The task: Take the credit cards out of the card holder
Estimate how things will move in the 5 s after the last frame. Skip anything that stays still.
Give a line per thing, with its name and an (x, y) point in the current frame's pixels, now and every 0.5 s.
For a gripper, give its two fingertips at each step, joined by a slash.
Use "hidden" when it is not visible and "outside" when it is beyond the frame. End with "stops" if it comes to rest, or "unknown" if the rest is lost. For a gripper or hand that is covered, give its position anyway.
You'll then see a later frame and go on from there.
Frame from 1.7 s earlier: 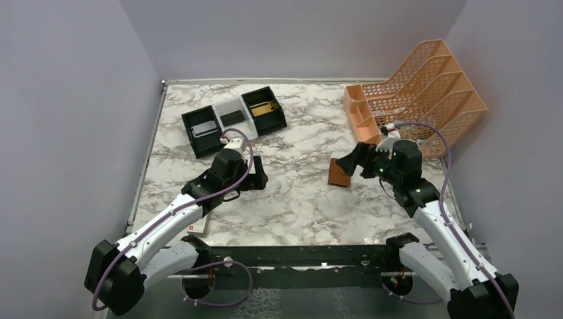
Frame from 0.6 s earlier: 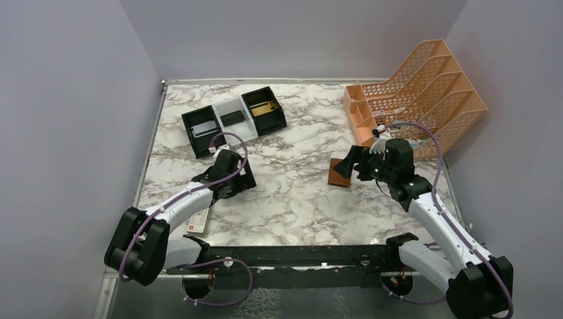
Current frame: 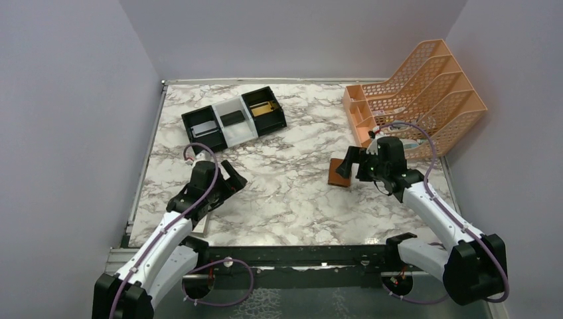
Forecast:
brown leather card holder: (340, 173) (339, 172) (319, 176) (297, 189) (290, 197) stops
black and white three-compartment tray: (234, 122) (234, 122) (234, 122) (234, 122) (234, 122) (234, 122) (234, 122) (234, 122) (244, 125) (268, 136) (284, 144)
robot's left gripper: (227, 193)/(245, 180) (217, 208)/(233, 191) (212, 202)/(231, 186) (221, 190)/(240, 177) (222, 189)/(241, 177) (218, 187)/(237, 174) (214, 184)/(234, 171) (214, 184)/(234, 172) (214, 185)/(234, 173) (226, 184)/(245, 174) (242, 184)/(261, 177)
robot's right gripper: (337, 170)/(357, 172) (333, 173)/(354, 176) (315, 176)/(333, 173) (283, 197)/(302, 186) (264, 154)/(286, 144) (242, 135)/(262, 126) (243, 122)/(259, 116) (245, 123)/(254, 119) (258, 130)/(262, 129) (287, 148)/(292, 147) (300, 158)/(306, 157)

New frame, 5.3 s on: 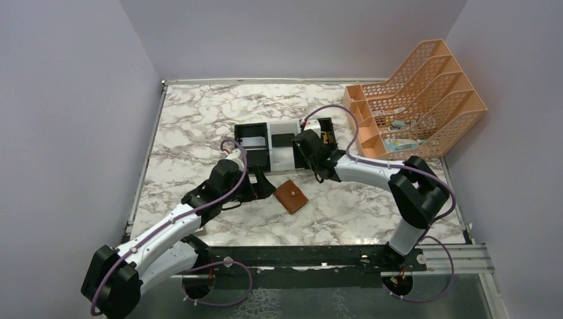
brown leather card holder: (290, 197) (290, 197) (290, 194) (289, 191) (291, 191) (291, 190) (289, 189) (288, 198) (278, 202) (285, 201) (285, 199)
robot's left gripper: (255, 191)/(275, 187) (257, 190)/(275, 187) (256, 193)/(271, 188) (255, 192)/(269, 187) (255, 194)/(269, 189) (255, 194)/(270, 189) (256, 195)/(273, 191) (259, 198)/(276, 195) (267, 200)/(277, 198) (267, 199)/(284, 198) (274, 197)/(294, 196)
robot's right gripper: (297, 158)/(310, 156) (294, 163)/(308, 158) (291, 192)/(297, 189) (288, 190)/(295, 186) (293, 188)/(295, 187) (292, 186)/(297, 184) (293, 184)/(294, 184) (293, 195)/(293, 195) (287, 195)/(287, 195) (297, 195)/(297, 195) (294, 195)/(294, 195)

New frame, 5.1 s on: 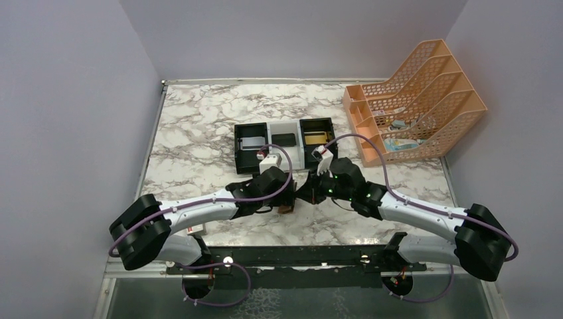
brown leather card holder: (285, 198) (289, 194) (285, 195) (282, 200) (279, 204) (288, 204) (290, 204) stops
robot's left gripper: (275, 196)/(294, 195) (265, 194)/(281, 192) (265, 197)/(273, 195) (259, 209)/(269, 208) (253, 210)/(270, 208) (272, 207)/(284, 207) (276, 208)/(288, 207) (293, 208)/(304, 208) (303, 211)/(313, 212) (306, 209)/(317, 212) (307, 197)/(316, 200)
robot's right gripper: (294, 195)/(294, 195) (297, 193)/(297, 193) (301, 193)/(301, 193) (292, 193)/(292, 193) (302, 196)/(302, 196) (318, 198)/(318, 198) (320, 200)/(320, 200) (319, 201)/(320, 201) (319, 192)/(326, 191) (308, 187)/(319, 184) (306, 182)/(317, 180)

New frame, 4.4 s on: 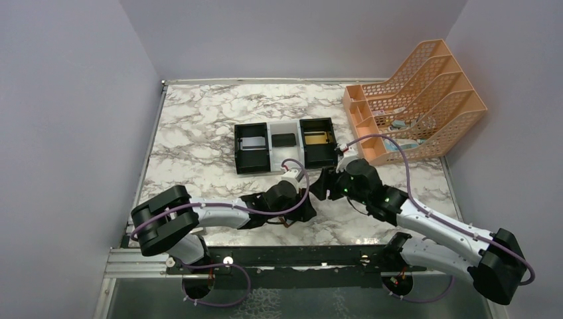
robot's left gripper: (305, 211)/(316, 213) (307, 200)/(316, 202) (305, 190)/(311, 192) (299, 186)/(303, 186) (300, 187)/(304, 188) (296, 188)/(302, 190) (277, 198)/(290, 198) (283, 212)/(295, 211) (282, 217)/(295, 216) (282, 213)/(292, 211) (286, 214)/(291, 213)
robot's right gripper: (310, 187)/(320, 185) (305, 184)/(316, 181) (310, 186)/(320, 184) (309, 191)/(318, 188) (306, 186)/(315, 182) (307, 186)/(307, 186) (319, 215)/(319, 215) (316, 211)/(316, 211) (316, 213)/(316, 213) (317, 211)/(317, 211) (315, 205)/(322, 208)

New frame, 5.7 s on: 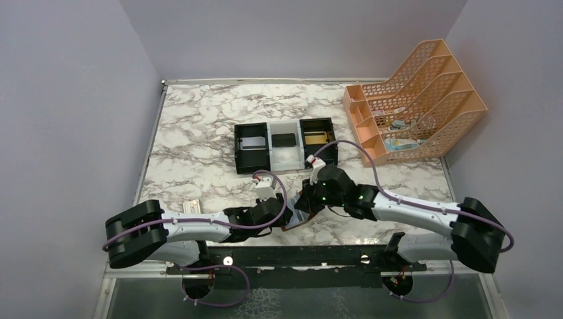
robot's left gripper: (286, 213)/(292, 213) (282, 214)/(289, 213) (282, 212)/(292, 211) (286, 210)/(296, 210) (287, 211)/(297, 211) (298, 209)/(307, 208) (306, 206)/(314, 207) (309, 205)/(319, 206) (304, 205)/(315, 206) (299, 207)/(310, 208) (298, 206)/(308, 205)
robot's right gripper: (296, 206)/(296, 206) (301, 211)/(303, 210) (305, 208)/(305, 208) (302, 208)/(302, 208) (302, 208)/(302, 208) (303, 208)/(303, 208) (313, 203)/(316, 203) (324, 189)/(328, 190) (311, 197)/(312, 197) (315, 200)/(316, 200) (315, 205)/(315, 205)

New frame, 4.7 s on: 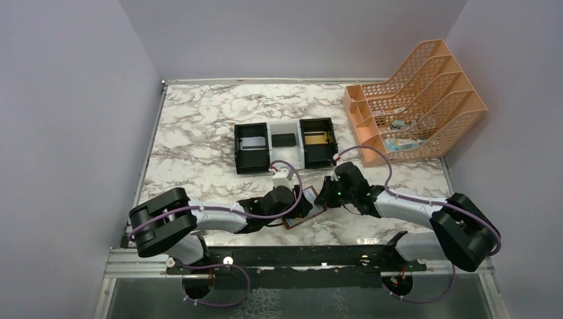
silver credit card: hidden (307, 204) (306, 204) (305, 204) (303, 205) (301, 206) (300, 206) (300, 206) (299, 205) (293, 204) (290, 197)
robot's left gripper: (301, 206)/(312, 206) (299, 206)/(309, 204) (300, 205)/(307, 204) (301, 206)/(303, 206) (302, 208)/(302, 208) (298, 209)/(298, 209) (296, 210)/(296, 210) (296, 210)/(296, 210) (298, 208)/(301, 207) (291, 206)/(291, 206) (289, 197)/(289, 197)
robot's right gripper: (316, 202)/(316, 202) (316, 207)/(317, 207) (314, 207)/(315, 207) (315, 207)/(315, 207) (314, 207)/(315, 207) (313, 207)/(314, 207) (314, 205)/(315, 205) (304, 204)/(306, 204) (304, 203)/(306, 203) (309, 199)/(311, 199) (314, 175)/(327, 177)

